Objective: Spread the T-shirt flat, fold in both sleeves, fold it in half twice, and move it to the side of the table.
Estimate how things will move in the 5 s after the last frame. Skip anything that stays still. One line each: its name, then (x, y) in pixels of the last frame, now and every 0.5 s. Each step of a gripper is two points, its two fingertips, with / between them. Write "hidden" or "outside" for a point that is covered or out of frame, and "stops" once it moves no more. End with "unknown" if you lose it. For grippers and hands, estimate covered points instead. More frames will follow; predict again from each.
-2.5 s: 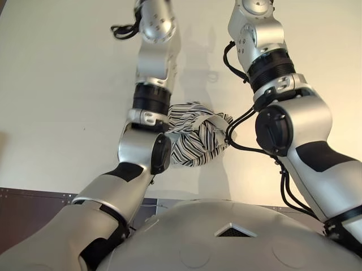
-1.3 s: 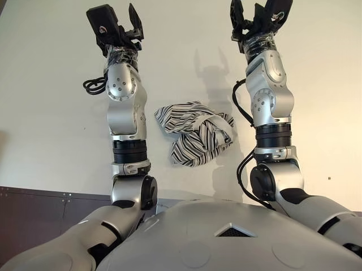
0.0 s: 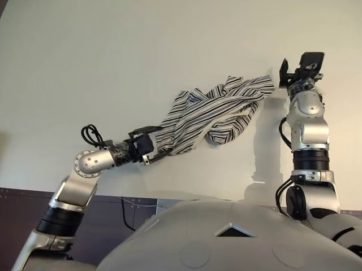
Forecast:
black and white striped T-shirt: (210, 113) (209, 113) (211, 112) (209, 112) (203, 106) (199, 105) (199, 103) (182, 100) (186, 112) (178, 123) (179, 118)
left gripper: (164, 128)/(173, 149) (136, 81)/(157, 100) (176, 116)/(183, 138) (163, 112)/(171, 135) (161, 114)/(168, 137) (167, 86)/(180, 113) (168, 79)/(183, 101) (141, 87)/(158, 103) (155, 116)/(170, 135) (187, 73)/(204, 99) (172, 91)/(188, 108)
right gripper: (310, 58)/(285, 58) (268, 60)/(252, 81) (265, 66)/(250, 89) (276, 30)/(256, 44) (271, 50)/(254, 56) (258, 66)/(243, 77) (248, 79)/(235, 97) (268, 88)/(256, 108) (240, 59)/(226, 82) (210, 100)/(203, 121) (227, 110)/(222, 131)

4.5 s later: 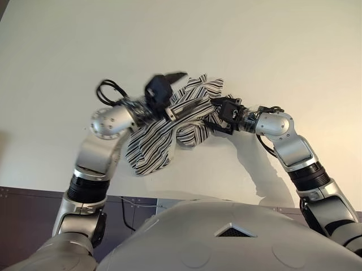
black and white striped T-shirt: (178, 123) (179, 118) (180, 118) (181, 117) (182, 116) (175, 111) (173, 114) (175, 117) (172, 119) (167, 119) (176, 111)
left gripper: (187, 73)/(204, 99) (172, 91)/(188, 108) (171, 94)/(187, 112) (171, 97)/(185, 115) (166, 97)/(181, 115) (153, 91)/(170, 108) (161, 108)/(176, 129) (167, 121)/(174, 144) (140, 117)/(148, 140) (141, 132)/(150, 154) (139, 139)/(148, 160)
right gripper: (210, 100)/(203, 121) (227, 110)/(222, 131) (220, 100)/(215, 123) (213, 91)/(207, 114) (212, 90)/(208, 113) (226, 87)/(219, 110) (218, 68)/(209, 91) (218, 78)/(212, 102) (231, 84)/(223, 108) (223, 105)/(212, 125) (236, 87)/(224, 107)

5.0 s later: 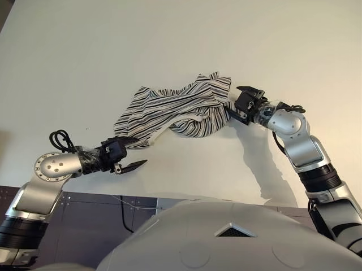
black and white striped T-shirt: (176, 111) (180, 108) (190, 112) (192, 112) (188, 109) (181, 112) (195, 111) (190, 108) (187, 98) stops
left gripper: (139, 139)/(148, 160) (142, 108)/(153, 132) (146, 128)/(152, 152) (153, 95)/(164, 123) (118, 91)/(137, 110) (103, 101)/(127, 114) (118, 104)/(137, 122) (119, 127)/(133, 150) (135, 112)/(147, 131) (123, 134)/(129, 155) (135, 132)/(137, 149)
right gripper: (236, 87)/(224, 107) (238, 82)/(226, 101) (290, 48)/(271, 53) (233, 62)/(221, 86) (256, 96)/(247, 118) (274, 99)/(263, 121) (282, 105)/(269, 125) (248, 123)/(240, 145) (252, 92)/(243, 113) (254, 127)/(250, 146) (247, 122)/(247, 137)

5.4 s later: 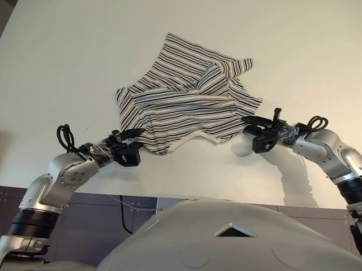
black and white striped T-shirt: (187, 97) (195, 74) (202, 52) (210, 66) (212, 83) (209, 88) (207, 89) (209, 95) (207, 112) (206, 109) (208, 105)
left gripper: (145, 130)/(144, 144) outside outside outside (145, 10)/(148, 17) (139, 20)/(143, 24) (126, 49)/(132, 51) (116, 38)/(132, 41) (131, 49)/(144, 58) (127, 54)/(138, 64) (116, 44)/(127, 54)
right gripper: (242, 119)/(244, 129) outside outside outside (270, 1)/(271, 7) (282, 7)/(273, 10) (284, 42)/(270, 46) (244, 72)/(237, 87) (266, 39)/(254, 53) (272, 50)/(265, 63) (279, 48)/(268, 54)

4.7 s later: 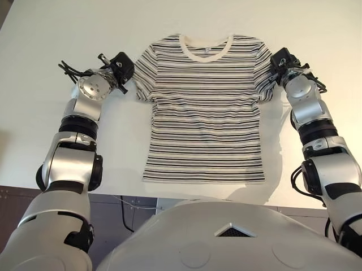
black and white striped T-shirt: (205, 108) (208, 105) (209, 112) (209, 116) (209, 116) (209, 116) (209, 116) (209, 116) (210, 117) stops
left gripper: (126, 56)/(135, 67) (104, 51)/(117, 61) (98, 62)/(111, 71) (114, 65)/(121, 79) (129, 66)/(130, 83) (139, 68)/(137, 84) (133, 71)/(134, 75) (131, 66)/(131, 70) (161, 54)/(163, 60) (170, 42)/(177, 51) (98, 11)/(111, 14)
right gripper: (274, 55)/(270, 67) (243, 77)/(237, 88) (207, 117)/(207, 132) (199, 85)/(195, 103) (196, 52)/(189, 73) (201, 42)/(192, 63) (200, 41)/(191, 62) (223, 18)/(210, 37) (240, 5)/(225, 24) (249, 3)/(234, 21) (301, 67)/(299, 80)

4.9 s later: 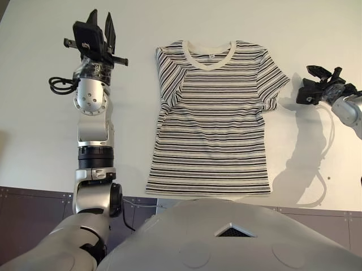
left gripper: (96, 9)/(109, 12) (107, 21)/(120, 24) (109, 23)/(122, 27) (110, 31)/(123, 35) (112, 39)/(124, 44) (127, 96)/(135, 104) (139, 121)/(144, 128) (145, 151)/(147, 163) (152, 173)/(150, 184) (158, 181)/(156, 186) (155, 141)/(154, 145)
right gripper: (307, 67)/(303, 79) (281, 69)/(282, 84) (285, 72)/(286, 77) (274, 58)/(271, 69) (263, 45)/(256, 60) (281, 61)/(270, 82) (262, 79)/(252, 101) (263, 135)/(262, 155) (262, 172)/(268, 186) (255, 179)/(259, 185) (261, 142)/(262, 146)

